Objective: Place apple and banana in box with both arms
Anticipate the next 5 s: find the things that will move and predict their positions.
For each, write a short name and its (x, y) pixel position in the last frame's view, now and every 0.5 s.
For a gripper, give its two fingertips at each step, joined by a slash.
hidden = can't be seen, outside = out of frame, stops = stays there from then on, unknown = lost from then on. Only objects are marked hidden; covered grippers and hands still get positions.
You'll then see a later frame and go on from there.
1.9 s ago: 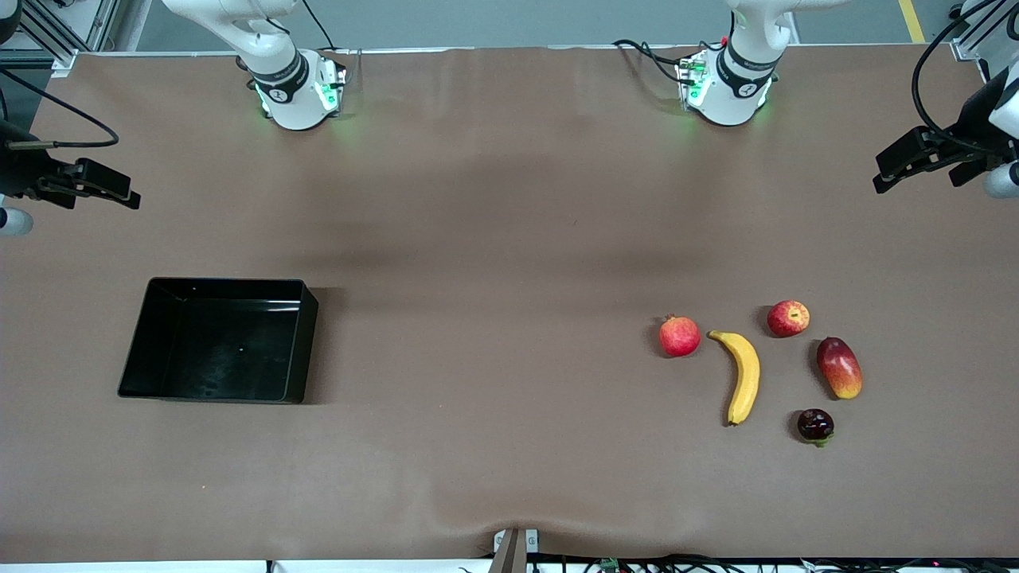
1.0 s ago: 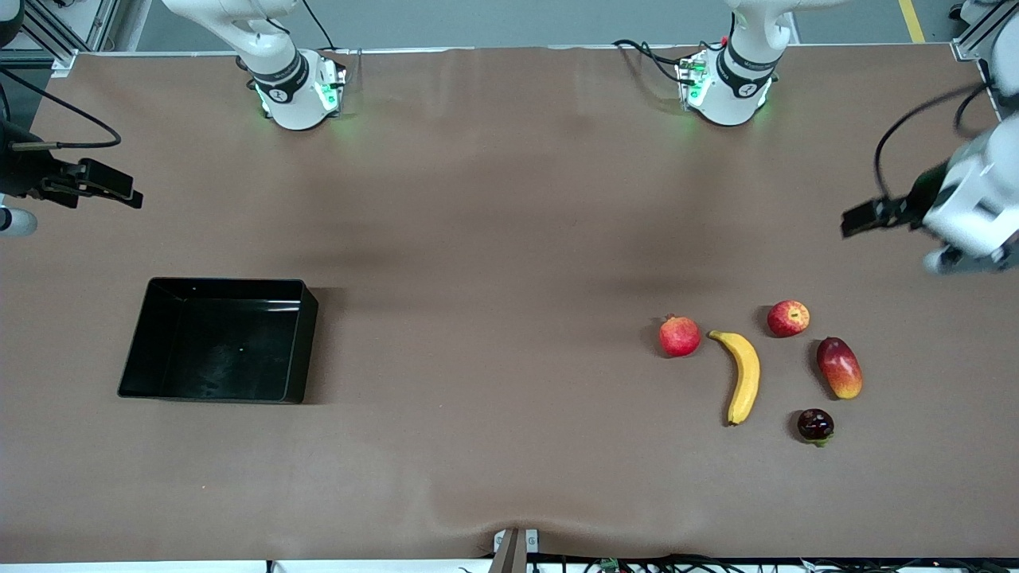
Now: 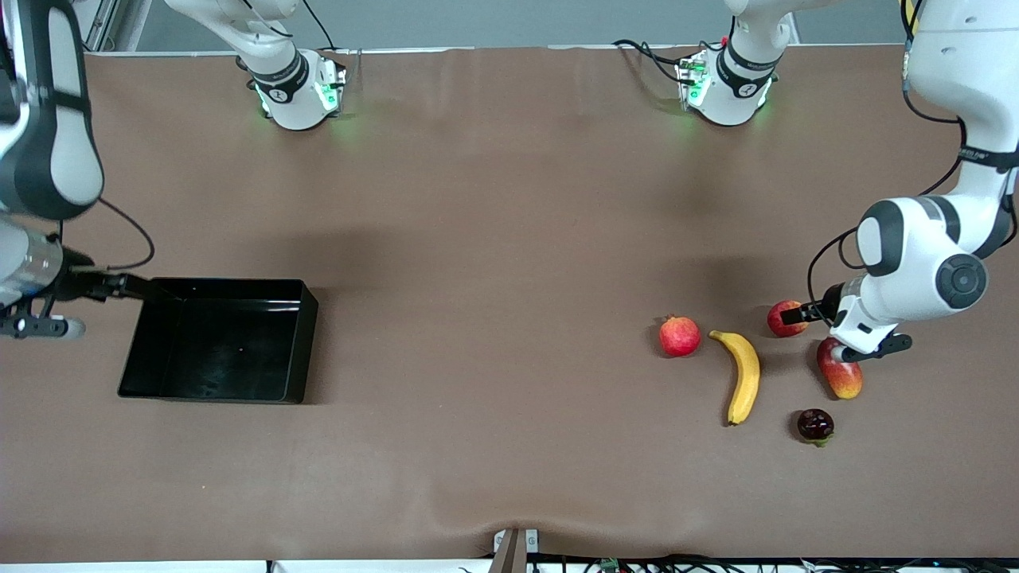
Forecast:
black box: (218, 339) (218, 339) (218, 339) (218, 339) (279, 337) (350, 334) (412, 330) (459, 324) (507, 318) (529, 315) (529, 315)
red apple: (788, 318) (788, 318) (800, 324) (819, 309) (822, 310) (822, 315) (793, 314) (723, 303) (652, 292) (584, 284) hidden
robot's left gripper: (785, 318)/(825, 308) (772, 322)/(809, 312) (784, 329)/(813, 322) (801, 312)/(836, 306) (809, 313)/(847, 308) (797, 315)/(834, 311) (791, 317)/(830, 314) (709, 293)/(748, 288) (645, 294)/(680, 287) (566, 289)/(597, 280) (556, 305)/(586, 297)
robot's right gripper: (105, 297)/(156, 299) (102, 334)/(148, 332) (127, 335)/(170, 333) (141, 337)/(162, 336) (154, 345)/(156, 344) (238, 336)/(240, 336) (360, 317)/(362, 317) (436, 308)/(438, 309) (449, 306)/(459, 307) (405, 312)/(444, 318) (312, 318)/(354, 322)

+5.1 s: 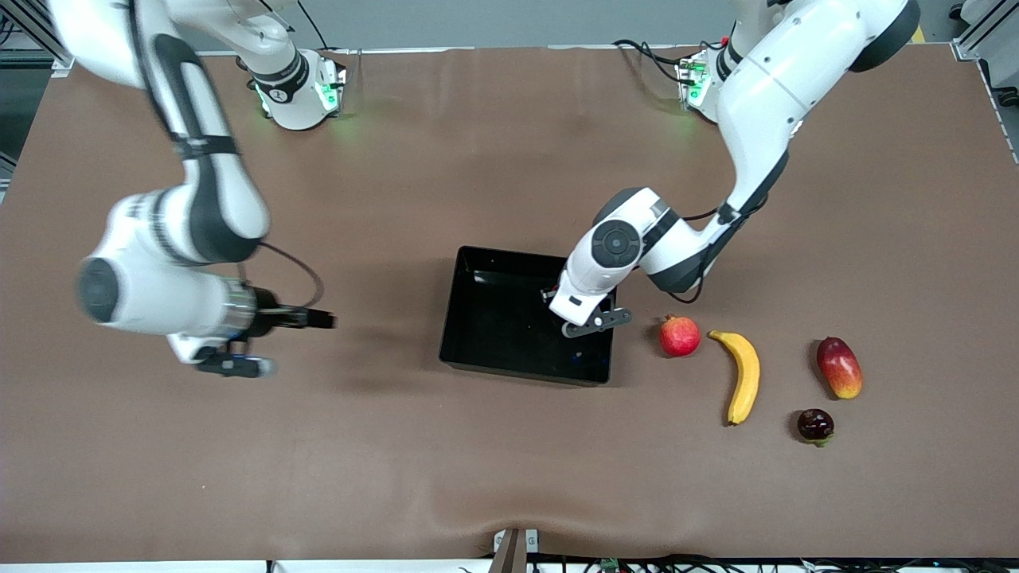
yellow banana: (740, 376) (740, 376) (740, 376) (740, 376) (740, 376) (738, 372) (732, 364) (646, 337) (545, 314) (510, 315) (500, 318)
robot's left gripper: (552, 304)/(581, 296) (551, 315)/(591, 304) (638, 330)/(685, 307) (736, 343)/(784, 328) (742, 366)/(782, 358) (740, 368)/(759, 364) (736, 358)/(756, 355) (631, 318)/(651, 315) (544, 301)/(564, 299) (512, 305)/(530, 303) (500, 310)/(517, 309)
robot's right gripper: (290, 318)/(331, 322) (177, 294)/(226, 295) (96, 247)/(153, 249) (64, 209)/(125, 209) (54, 203)/(117, 199) (56, 191)/(119, 186) (53, 190)/(117, 186) (50, 190)/(114, 185) (50, 190)/(115, 186) (39, 198)/(104, 195) (38, 194)/(102, 194)

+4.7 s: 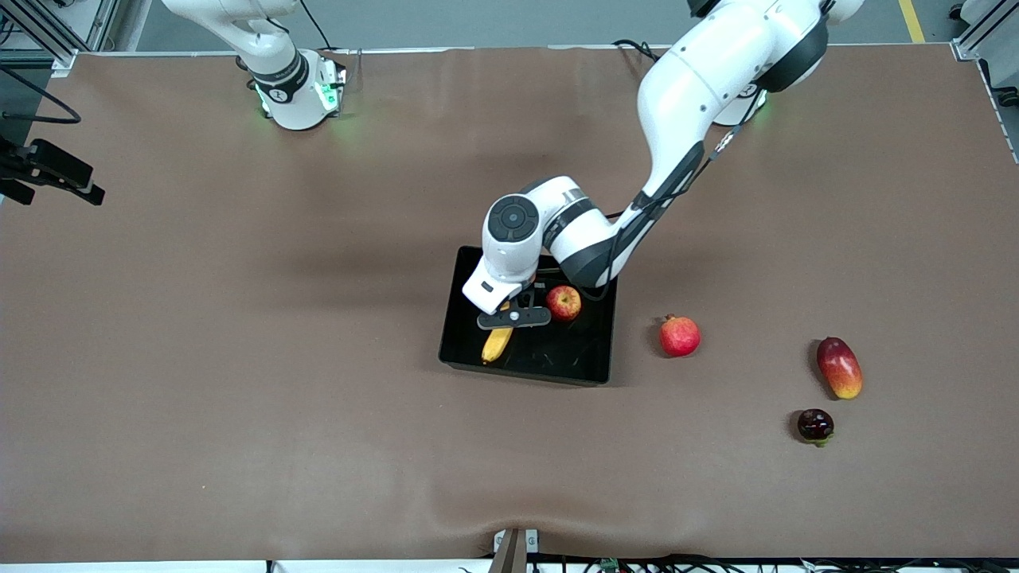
robot's left gripper: (499, 306)/(517, 305) (495, 311)/(520, 309) (533, 327)/(581, 315) (738, 303)/(803, 286) (859, 235)/(933, 224) (879, 181)/(954, 173) (882, 173)/(956, 165) (866, 172)/(938, 167) (866, 174)/(938, 169) (866, 183)/(937, 177) (867, 183)/(938, 177)

